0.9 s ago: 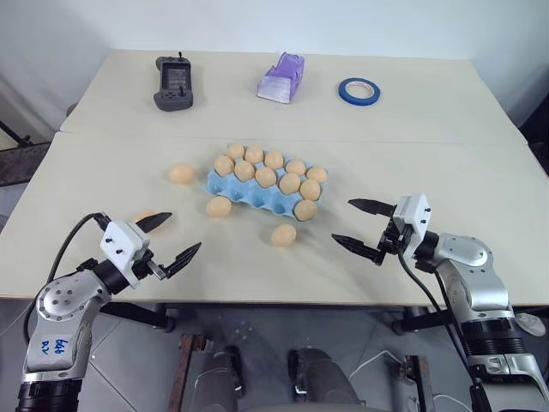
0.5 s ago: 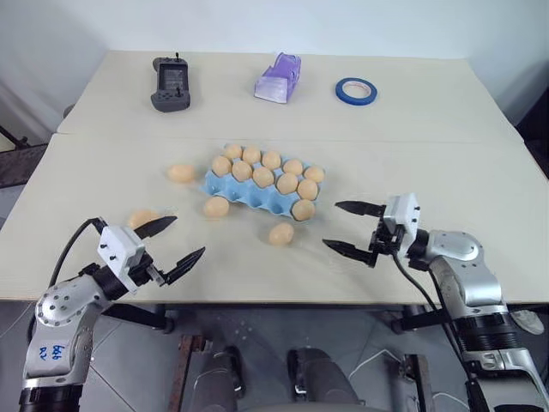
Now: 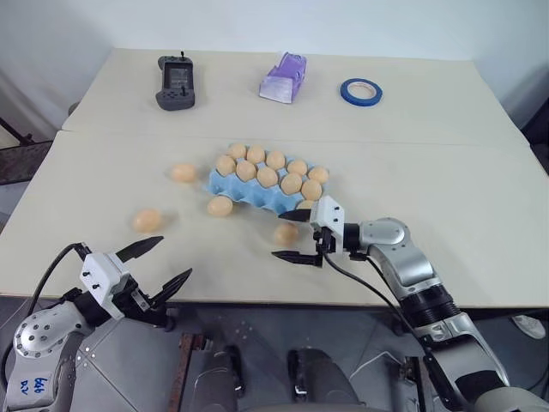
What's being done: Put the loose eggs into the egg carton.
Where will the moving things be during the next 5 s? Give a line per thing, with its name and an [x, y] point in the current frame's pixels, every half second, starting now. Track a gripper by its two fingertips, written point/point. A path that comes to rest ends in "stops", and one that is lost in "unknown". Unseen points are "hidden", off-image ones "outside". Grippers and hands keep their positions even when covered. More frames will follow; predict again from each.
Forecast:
brown egg: [286, 234] [279, 245] [281, 210] [281, 202] [279, 202] [284, 202] [286, 201] [293, 200] stops
brown egg: [220, 206] [217, 207] [217, 207] [218, 207] [216, 207] [221, 206] [224, 205] [235, 202] [270, 180] [267, 191] [268, 191]
brown egg: [148, 221] [144, 221] [145, 221] [146, 221] [143, 221] [150, 218] [153, 217] [161, 214] stops
brown egg: [184, 173] [179, 173] [183, 173] [185, 173] [183, 173] [188, 173] [190, 172] [198, 170] stops
left gripper: [164, 237]/[193, 268] [168, 238]/[197, 270] [178, 230]/[206, 262] [184, 229]/[213, 261] [157, 234]/[188, 260] [172, 218]/[202, 239] [210, 201]/[235, 217] [228, 198]/[244, 209] [259, 175]/[275, 190] [224, 194]/[249, 221] [153, 228]/[185, 249]
right gripper: [278, 216]/[271, 252] [271, 233]/[269, 254] [274, 199]/[270, 216] [280, 182]/[270, 213] [331, 217]/[323, 254] [345, 223]/[334, 262] [341, 215]/[328, 254] [336, 215]/[323, 255] [336, 213]/[322, 251] [335, 212]/[320, 250] [323, 211]/[311, 249]

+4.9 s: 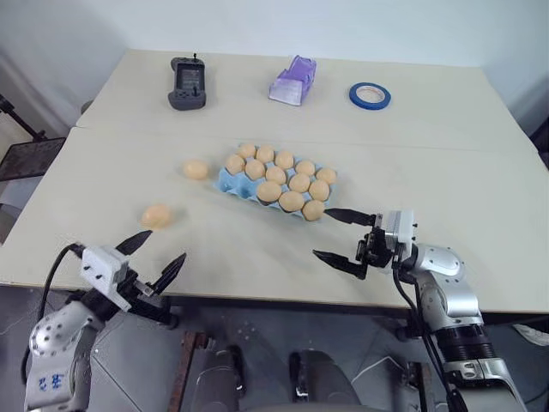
brown egg: [157, 216] [157, 216] [157, 215] [170, 210] [216, 194] [243, 185] stops
brown egg: [196, 170] [195, 170] [194, 170] [193, 170] [193, 170] [192, 170] [192, 170] [195, 170] [195, 168] [200, 161] [212, 153]
left gripper: [153, 230]/[186, 252] [153, 219]/[181, 234] [154, 208]/[175, 216] [168, 197]/[186, 202] [212, 176]/[234, 190] [212, 176]/[237, 195] [153, 208]/[183, 226] [151, 194]/[183, 209] [170, 153]/[201, 164] [182, 151]/[211, 160] [202, 146]/[228, 155]
right gripper: [323, 211]/[312, 250] [320, 209]/[309, 248] [316, 207]/[305, 246] [315, 205]/[303, 244] [319, 202]/[305, 241] [320, 202]/[306, 239] [317, 203]/[304, 241] [317, 202]/[305, 240] [322, 200]/[307, 238] [325, 201]/[309, 238] [328, 201]/[311, 238]

